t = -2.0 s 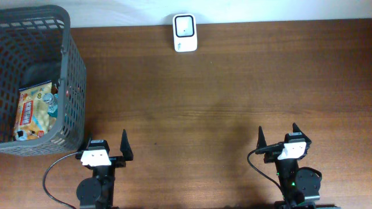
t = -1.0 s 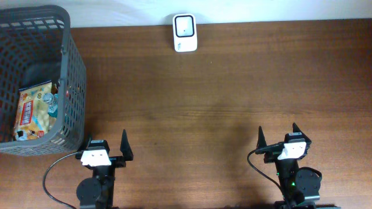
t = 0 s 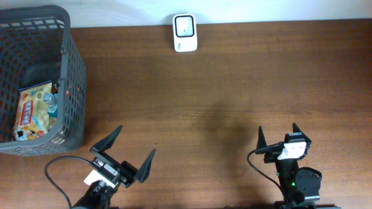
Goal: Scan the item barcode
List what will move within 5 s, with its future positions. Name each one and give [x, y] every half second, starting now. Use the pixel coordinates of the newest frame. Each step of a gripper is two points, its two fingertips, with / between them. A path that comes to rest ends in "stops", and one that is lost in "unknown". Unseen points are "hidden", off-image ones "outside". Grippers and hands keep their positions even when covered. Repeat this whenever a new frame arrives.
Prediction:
blue mouthwash bottle: [52, 105] [52, 105] [52, 105] [52, 105] [52, 105] [52, 105] [50, 98] [46, 55] [94, 28] [201, 73] [227, 83]
left gripper: [122, 125]/[155, 149] [82, 105]/[107, 125] [29, 75]/[43, 87] [26, 64]/[35, 79] [46, 80]/[46, 96] [53, 95]/[47, 106] [50, 88]/[44, 97] [38, 46]/[33, 57] [85, 22]/[79, 31] [208, 65]/[196, 65] [235, 76]/[223, 73]

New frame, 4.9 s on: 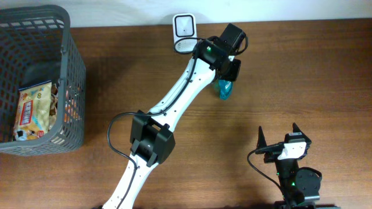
yellow snack bag: [34, 111] [34, 111] [34, 111] [34, 111] [34, 111] [34, 110] [23, 85] [122, 79] [180, 88] [185, 104] [185, 104]
left gripper: [234, 75]/[222, 73] [239, 77]/[227, 74] [151, 45]/[141, 51] [63, 13]/[56, 27] [56, 61]/[50, 78] [50, 92]/[46, 108] [31, 75]/[26, 81] [129, 71]/[122, 78] [186, 72]/[173, 81] [129, 42]/[123, 57] [56, 41]/[54, 59]

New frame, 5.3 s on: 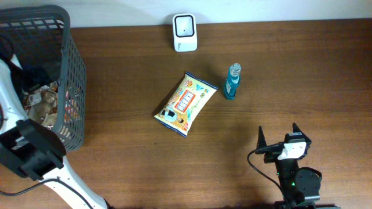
beige and brown pouch: [42, 113] [42, 113] [20, 74] [74, 79] [149, 99] [147, 105] [146, 108] stops
left gripper: [46, 74]/[35, 91] [51, 94]/[45, 110] [26, 64]/[20, 74] [84, 72]/[76, 78] [163, 92]/[155, 95] [166, 64]/[159, 75] [100, 50]/[98, 64] [38, 66]/[38, 80] [61, 97]/[59, 111] [41, 65]/[41, 78] [46, 69]/[34, 83]

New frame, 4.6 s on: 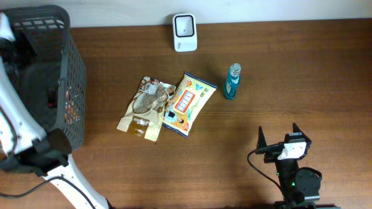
yellow snack bag: [185, 104] [185, 104] [185, 104] [185, 104] [185, 104] [189, 104] [205, 102] [208, 102] stops
beige and brown pouch: [146, 108] [146, 108] [146, 108] [146, 108] [146, 108] [149, 110] [157, 107] stops
small orange pack: [71, 113] [71, 113] [68, 110] [76, 103] [128, 99] [171, 102] [183, 112] stops
left gripper: [29, 45]/[30, 59] [50, 75]/[35, 89] [59, 91]/[49, 103] [77, 96]/[70, 105] [131, 93]/[122, 98] [176, 98]/[166, 99] [193, 99]/[175, 101] [123, 27]/[121, 42] [83, 35]/[82, 54] [57, 66]/[50, 86] [60, 78]/[56, 94]

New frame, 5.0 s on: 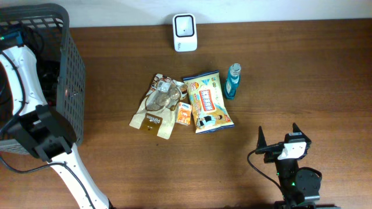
black and red packet: [62, 95] [61, 94] [60, 93] hidden hidden [40, 83] [96, 57] [174, 102] [190, 117] stops
left gripper: [60, 78]/[56, 94] [56, 75]/[49, 94] [57, 79]/[50, 97] [59, 87]/[54, 99] [57, 89]/[53, 98] [44, 78]/[38, 86] [98, 58]/[93, 67] [178, 97]/[169, 102] [168, 52]/[170, 69] [109, 49]/[119, 74] [96, 52]/[108, 78]
right gripper: [260, 126]/[294, 122] [260, 126]/[294, 122] [260, 126]/[294, 122] [260, 126]/[294, 122] [260, 126]/[294, 122] [260, 126]/[294, 122] [260, 126]/[294, 122] [260, 126]/[294, 122] [260, 126]/[294, 122] [249, 131]/[281, 121] [235, 143]/[262, 117]

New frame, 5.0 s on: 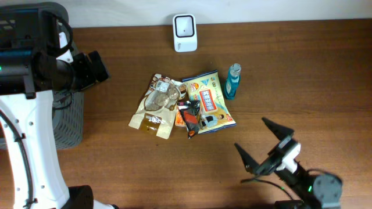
blue mouthwash bottle: [232, 82] [232, 82] [232, 82] [232, 82] [232, 82] [231, 83] [228, 83] [248, 75] [248, 77] [245, 78] [244, 78]
right gripper: [235, 143]/[262, 117] [239, 108]/[233, 92] [228, 82]/[226, 70] [234, 83]/[240, 66] [237, 82]/[248, 62] [231, 78]/[238, 62] [227, 75]/[234, 65] [252, 67]/[251, 56] [254, 69]/[256, 58] [247, 71]/[248, 60] [241, 75]/[242, 60]

